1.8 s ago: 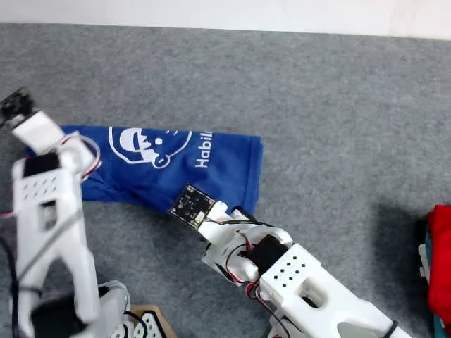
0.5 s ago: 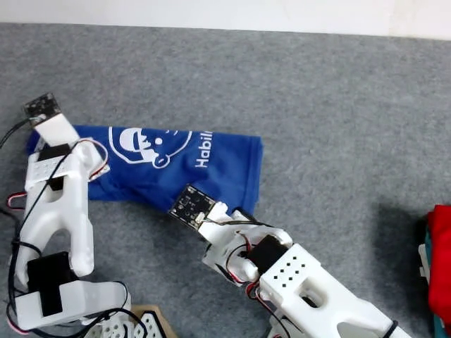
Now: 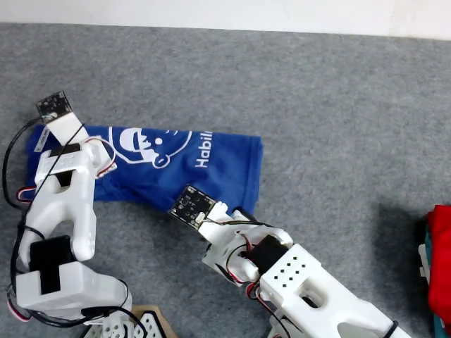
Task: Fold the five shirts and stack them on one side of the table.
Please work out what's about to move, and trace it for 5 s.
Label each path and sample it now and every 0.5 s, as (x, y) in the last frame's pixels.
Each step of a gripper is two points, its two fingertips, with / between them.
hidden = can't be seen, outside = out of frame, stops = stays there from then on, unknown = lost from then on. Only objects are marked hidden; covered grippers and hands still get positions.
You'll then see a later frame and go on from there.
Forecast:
blue printed shirt: (149, 173) (149, 173) (149, 173) (149, 173) (150, 172) (152, 172) (145, 171) (126, 170) (108, 168) (93, 167) (93, 167)
left gripper: (85, 154)/(78, 158) (79, 151)/(72, 155) (78, 158)/(71, 162) (77, 163)/(70, 168) (75, 163)/(68, 168) (68, 164)/(61, 168) (34, 167)/(29, 173) (23, 178)/(19, 184) (11, 190)/(8, 195) (4, 194)/(2, 200) (15, 173)/(11, 179)
right gripper: (214, 223)/(206, 231) (251, 177)/(227, 186) (258, 171)/(233, 179) (262, 167)/(238, 174) (257, 170)/(241, 173) (252, 168)/(246, 169) (232, 162)/(226, 164) (171, 161)/(166, 165) (110, 161)/(106, 166) (73, 157)/(67, 165) (125, 141)/(111, 154)

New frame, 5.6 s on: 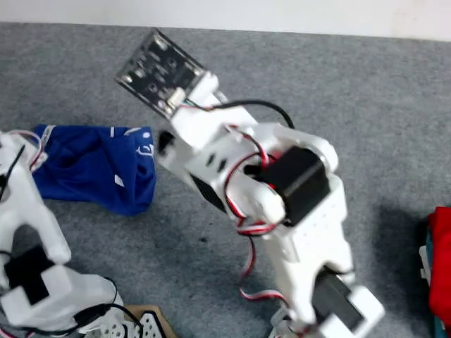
left gripper: (28, 148)/(21, 154) (55, 130)/(39, 139) (68, 151)/(48, 162) (78, 161)/(62, 168) (83, 159)/(69, 165) (93, 168)/(73, 175) (82, 165)/(76, 168) (52, 170)/(46, 173) (29, 159)/(22, 163) (46, 145)/(35, 151) (101, 146)/(85, 151)
right gripper: (189, 121)/(163, 141) (206, 172)/(194, 183) (207, 175)/(197, 185) (207, 178)/(197, 188) (208, 182)/(198, 192) stops

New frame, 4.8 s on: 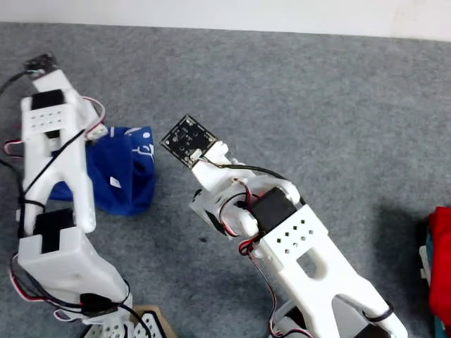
blue printed shirt: (92, 167) (92, 167) (92, 168) (92, 169) (92, 169) (91, 171) (90, 175) stops
left gripper: (92, 135)/(78, 141) (98, 161)/(88, 164) (74, 181)/(67, 183) (47, 181)/(38, 183) (55, 170)/(44, 174) (68, 189)/(58, 191) (56, 197)/(48, 199) (92, 157)/(76, 162) (125, 154)/(103, 160) (113, 159)/(91, 166) (104, 164)/(86, 170)
right gripper: (206, 184)/(197, 194) (206, 184)/(197, 194) (206, 184)/(197, 194) (206, 184)/(197, 194) (206, 184)/(197, 194) (206, 184)/(197, 194) (206, 184)/(197, 194) (219, 181)/(208, 190) (243, 173)/(232, 181) stops

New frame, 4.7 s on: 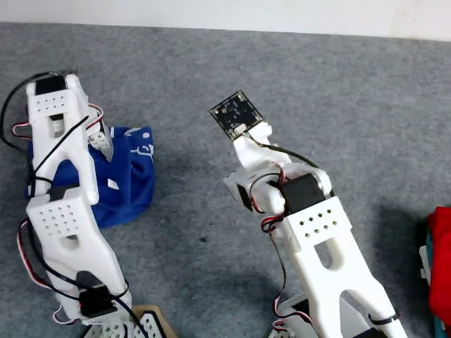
blue printed shirt: (90, 175) (90, 176) (90, 176) (89, 177) (88, 178) (87, 180) (86, 180) (85, 180) stops
left gripper: (110, 162)/(89, 168) (100, 165)/(84, 170) (90, 169)/(79, 172) (80, 174)/(73, 176) (72, 188)/(65, 189) (64, 199)/(58, 199) (63, 199)/(56, 199) (55, 203)/(49, 204) (62, 224)/(55, 225) (37, 225)/(27, 227) (44, 179)/(30, 187)
right gripper: (244, 173)/(233, 181) (242, 175)/(231, 183) (240, 177)/(229, 185) (238, 178)/(227, 187) (238, 178)/(226, 187) (237, 178)/(226, 187) (237, 178)/(226, 187) (237, 178)/(226, 187) (237, 178)/(226, 187) (237, 178)/(226, 187) (235, 182)/(223, 191)

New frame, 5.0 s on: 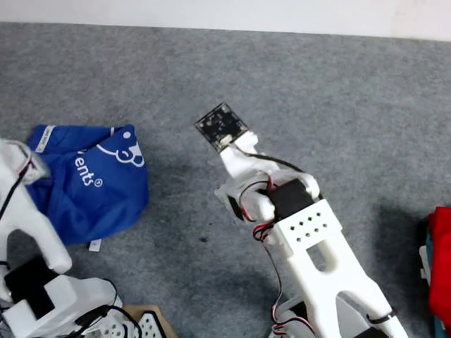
blue printed shirt: (85, 183) (85, 183) (85, 183) (85, 183) (85, 180) (83, 171) (82, 166) stops
left gripper: (44, 179)/(30, 187) (42, 173)/(29, 181) (41, 167)/(29, 176) (39, 162)/(30, 170) (41, 147)/(35, 151) (41, 122)/(36, 126) (45, 110)/(35, 115) (57, 96)/(39, 106) (66, 150)/(53, 154) (37, 170)/(28, 172) (11, 170)/(5, 173)
right gripper: (235, 182)/(223, 191) (234, 182)/(223, 192) (234, 183)/(222, 192) (233, 184)/(222, 193) (233, 184)/(222, 193) (233, 184)/(222, 193) (233, 184)/(222, 193) (234, 183)/(222, 192) (234, 182)/(221, 191) (232, 178)/(215, 187) (204, 152)/(173, 162)

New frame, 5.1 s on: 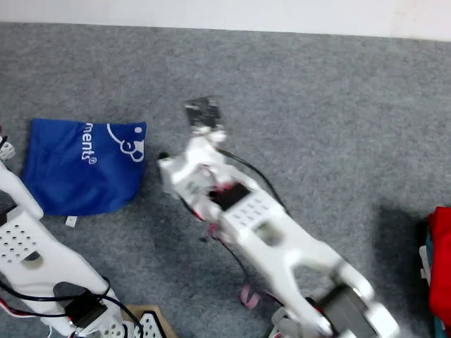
blue printed shirt: (82, 167) (82, 167) (86, 168) (90, 169) (163, 137) (316, 97) (400, 87) (431, 154) (447, 199) (446, 222) (443, 239)
left gripper: (6, 169)/(0, 172) outside outside (7, 187)/(1, 189) (16, 187)/(6, 192) (23, 189)/(11, 193) (32, 184)/(18, 188) (43, 182)/(28, 187) (56, 180)/(39, 184) (64, 178)/(46, 182) (69, 176)/(50, 180)
right gripper: (197, 145)/(163, 156) (154, 152)/(125, 161) (144, 154)/(125, 161) (135, 157)/(125, 162) (197, 111)/(191, 114) (338, 76)/(331, 75) (425, 83)/(419, 80) outside outside outside outside

